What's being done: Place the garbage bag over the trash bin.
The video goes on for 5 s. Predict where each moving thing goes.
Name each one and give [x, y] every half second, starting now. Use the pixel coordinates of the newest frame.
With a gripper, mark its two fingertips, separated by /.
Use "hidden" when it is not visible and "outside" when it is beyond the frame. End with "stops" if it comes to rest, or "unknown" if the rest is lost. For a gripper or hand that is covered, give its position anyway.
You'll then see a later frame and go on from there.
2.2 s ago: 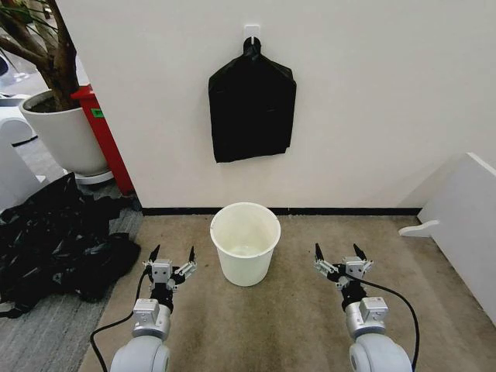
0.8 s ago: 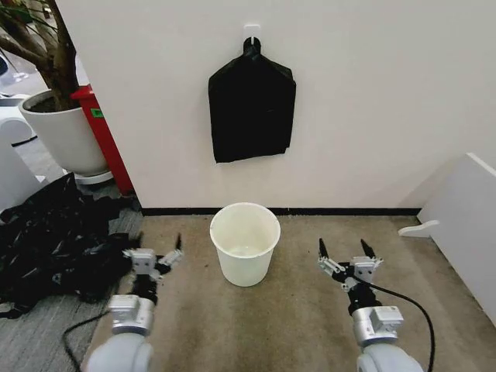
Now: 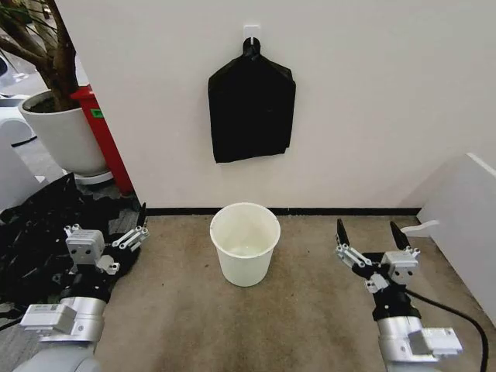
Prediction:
robot's left gripper: [93, 204]/[141, 206] [85, 205]/[135, 206] [87, 205]/[137, 206] [88, 204]/[139, 205] [89, 201]/[139, 204] [90, 205]/[140, 208] [93, 209]/[143, 212] [96, 212]/[146, 216] [98, 212]/[148, 217] [98, 212]/[148, 216] [102, 212]/[151, 216]
robot's right gripper: [386, 221]/[342, 221] [362, 216]/[332, 207] [338, 209]/[310, 201] [335, 208]/[307, 201] [322, 169]/[300, 159] [288, 121]/[271, 104] [260, 69]/[249, 38] [259, 70]/[251, 39] [263, 69]/[257, 38] [268, 70]/[262, 39] [258, 71]/[249, 42]

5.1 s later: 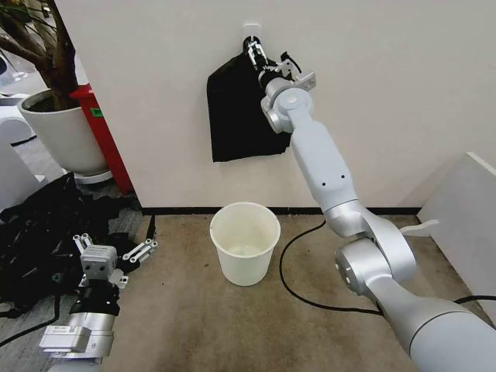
black garbage bag: [250, 107] [250, 107] [250, 107] [250, 106] [247, 108] [242, 111] [237, 115] [243, 115] [249, 112] [250, 114] [241, 113]
robot's right gripper: [258, 70]/[249, 40] [258, 64]/[249, 36] [255, 55]/[251, 43] [252, 50]/[252, 49] [240, 68]/[240, 68] [231, 90]/[231, 90] [229, 118]/[229, 117] [238, 132]/[238, 132] [253, 150]/[253, 150] [252, 172]/[252, 172] [256, 202]/[256, 202]

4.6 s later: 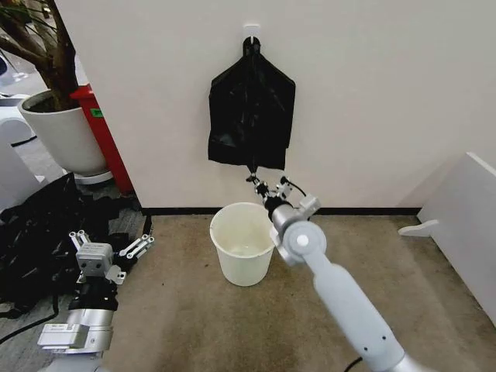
black garbage bag: [250, 115] [239, 113] [249, 108] [249, 108] [249, 108] [248, 108] [246, 109] [243, 122] [244, 149] [245, 176] [247, 191]
robot's left gripper: [98, 208]/[147, 212] [99, 207]/[149, 211] [99, 208]/[149, 213] [101, 209]/[151, 214] [100, 210]/[150, 216] [100, 210]/[151, 216] [99, 209]/[150, 215] [99, 208]/[150, 213] [100, 208]/[151, 214] [117, 210]/[159, 212] [141, 201]/[177, 205]
robot's right gripper: [254, 180]/[254, 180] [256, 202]/[256, 201] [263, 168]/[259, 161] [270, 164]/[264, 146] [270, 164]/[263, 143] [264, 151]/[262, 143] [258, 151]/[258, 151] [254, 177]/[254, 177] [255, 169]/[255, 169] [250, 174]/[250, 174] [251, 200]/[251, 200]

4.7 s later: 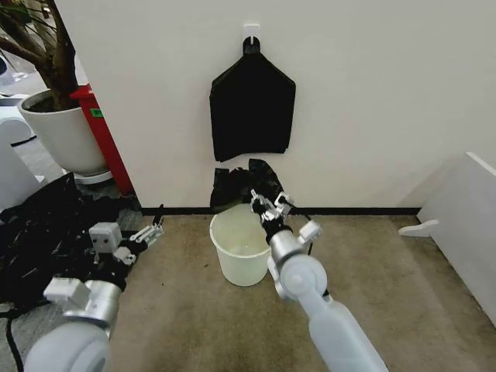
black garbage bag: [246, 187] [247, 194] [249, 200] [251, 205] [254, 205] [257, 203] [262, 196] [270, 197] [277, 206] [274, 210] [272, 211]
robot's left gripper: [124, 206]/[162, 206] [144, 197]/[178, 201] [190, 194]/[218, 199] [210, 207]/[237, 215] [222, 214]/[236, 217] [231, 212]/[231, 212] [233, 191]/[233, 191] [248, 187]/[248, 187] [248, 187]/[248, 187] [241, 185]/[241, 186] [243, 185]/[243, 185]
robot's right gripper: [250, 188]/[250, 188] [248, 208]/[248, 208] [253, 222]/[253, 222] [253, 223]/[253, 223] [260, 224]/[260, 224] [264, 227]/[264, 227] [285, 241]/[275, 242] [328, 208]/[301, 206] [314, 212]/[288, 204] [316, 223]/[297, 216] [297, 234]/[284, 226]

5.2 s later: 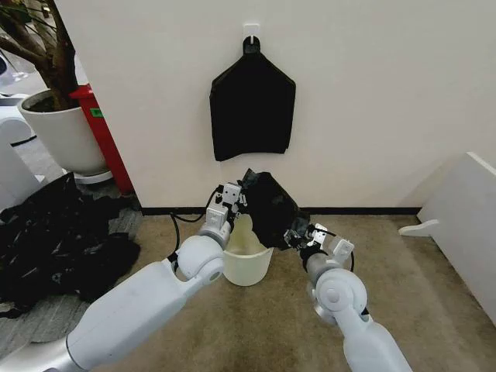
black garbage bag: [271, 211] [272, 196] [272, 181] [249, 193] [242, 220] [239, 231] [241, 236] [244, 240] [246, 243] [244, 240] [243, 237]
robot's left gripper: [241, 184]/[242, 184] [234, 183]/[235, 183] [215, 155]/[215, 155] [205, 185]/[205, 185] [205, 216]/[205, 216] [193, 235]/[194, 235] [188, 253]/[188, 253] [204, 254]/[204, 254] [197, 239]/[197, 239] [200, 235]/[200, 235] [198, 235]/[198, 235]
robot's right gripper: [296, 232]/[286, 227] [299, 218]/[299, 218] [318, 158]/[317, 158] [269, 181]/[268, 181] [259, 201]/[259, 201] [271, 216]/[271, 216] [289, 243]/[289, 243] [289, 239]/[289, 239] [286, 231]/[285, 231] [279, 228]/[279, 228] [281, 223]/[281, 223]

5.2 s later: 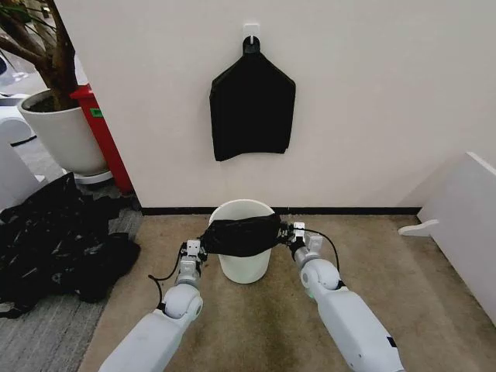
robot's left gripper: [197, 240]/[197, 240] [196, 240]/[200, 240] [182, 244]/[199, 247] [186, 242]/[209, 252] [196, 248]/[216, 263] [173, 237]/[198, 245] [156, 217]/[189, 216] [116, 215]/[155, 210] [92, 202]/[134, 196] [107, 192]/[147, 188] [111, 196]/[150, 193]
robot's right gripper: [281, 226]/[281, 226] [284, 226]/[278, 227] [297, 233]/[280, 234] [307, 232]/[288, 238] [309, 236]/[291, 243] [319, 232]/[299, 239] [295, 183]/[272, 188] [268, 182]/[248, 190] [273, 206]/[255, 214] [271, 211]/[260, 214] [267, 208]/[267, 209]

